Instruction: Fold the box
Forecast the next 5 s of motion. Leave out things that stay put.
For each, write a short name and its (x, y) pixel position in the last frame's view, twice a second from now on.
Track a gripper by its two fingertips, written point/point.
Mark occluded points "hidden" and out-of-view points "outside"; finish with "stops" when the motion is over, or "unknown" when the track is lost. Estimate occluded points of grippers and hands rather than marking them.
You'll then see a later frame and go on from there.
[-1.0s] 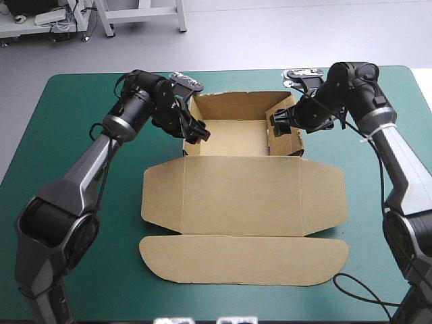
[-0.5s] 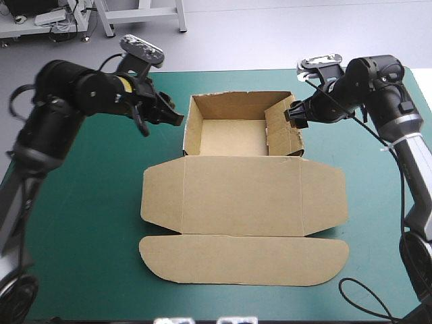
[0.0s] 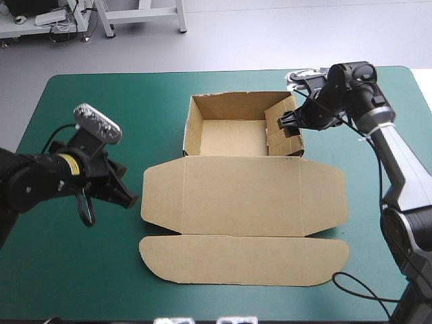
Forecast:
open brown cardboard box: (244, 196) (245, 196) (307, 180) (359, 177) (368, 180) stops
left gripper: (134, 202)/(125, 170) (126, 276)/(112, 250) (124, 290)/(109, 265) (126, 285)/(112, 260) (124, 282)/(111, 256) (124, 283)/(111, 256) (128, 285)/(117, 259) (133, 286)/(124, 260) (138, 286)/(130, 258) (138, 291)/(131, 260) (140, 293)/(134, 262)
right gripper: (286, 134)/(279, 123) (291, 139)/(272, 131) (356, 125)/(333, 112) (418, 126)/(408, 109) outside (414, 47)/(419, 36) (346, 101)/(349, 84) (315, 179)/(319, 151) (324, 264)/(328, 219) (328, 302)/(333, 249) (329, 304)/(333, 251)

